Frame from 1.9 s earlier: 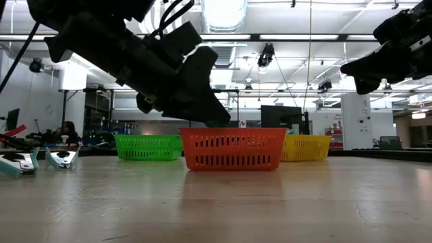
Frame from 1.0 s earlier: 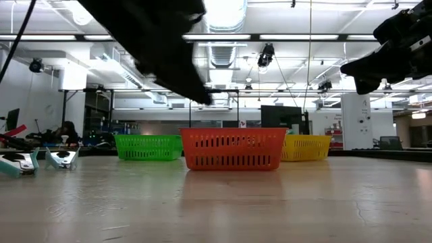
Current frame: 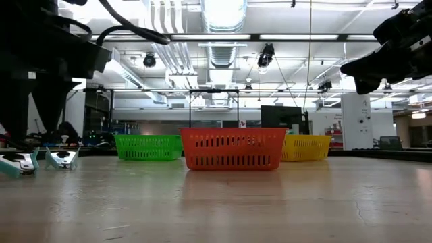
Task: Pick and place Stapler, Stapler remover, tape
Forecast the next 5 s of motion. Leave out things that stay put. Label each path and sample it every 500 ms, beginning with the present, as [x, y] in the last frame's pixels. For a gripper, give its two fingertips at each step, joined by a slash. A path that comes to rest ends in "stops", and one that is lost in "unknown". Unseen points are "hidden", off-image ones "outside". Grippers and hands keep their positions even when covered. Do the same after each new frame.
mint green stapler: [16, 164] [16, 164] [16, 164] [21, 164] [36, 160] [90, 138] [144, 116] [152, 115] [153, 115] [154, 126] hidden
robot's left gripper: [53, 127]/[24, 137] [59, 137]/[32, 146] [51, 147]/[33, 153] [41, 152]/[33, 155] [42, 146]/[41, 146] [101, 114]/[101, 114] [136, 100]/[136, 100] [145, 99]/[145, 99] [147, 100]/[147, 100] [150, 111]/[149, 112] [151, 110]/[151, 113]

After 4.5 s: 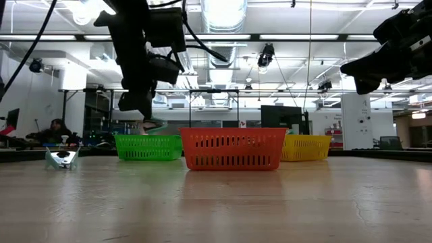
mint green stapler: [62, 159] [62, 159] [62, 159] [62, 159] [62, 159] [62, 159] [62, 159] [62, 159] [59, 159] [67, 159] [74, 159]
robot's left gripper: [150, 111]/[149, 112] [151, 110]/[151, 113] [130, 109]/[128, 113] [77, 128]/[68, 130] [89, 134]/[81, 137] [84, 144]/[76, 146] [87, 145]/[80, 147] [86, 145]/[79, 147] [78, 150]/[71, 152] [79, 150]/[73, 152] [86, 146]/[86, 146]

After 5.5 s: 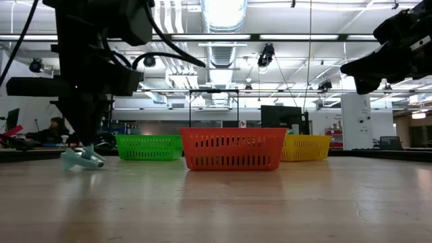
mint green stapler: [82, 159] [89, 159] [95, 159] [96, 159] [99, 159] [114, 152] [138, 134] [154, 125] [160, 131] hidden hidden
robot's left gripper: [91, 141]/[91, 141] [108, 127]/[108, 127] [108, 138]/[99, 141] [106, 145]/[100, 148] [105, 150]/[102, 152] [115, 142]/[115, 143] [135, 121]/[135, 121] [157, 105]/[157, 106] [157, 119]/[157, 119] [159, 115]/[158, 121] [180, 72]/[180, 71]

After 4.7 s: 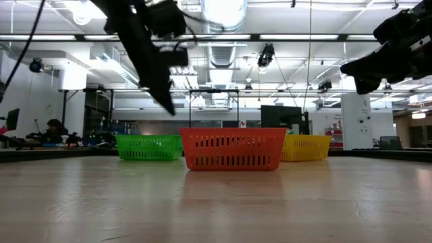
robot's left gripper: [171, 111]/[172, 112] [161, 59]/[161, 59] [131, 47]/[130, 47] [123, 50]/[123, 49] [119, 82]/[119, 81] [114, 97]/[114, 97] stops

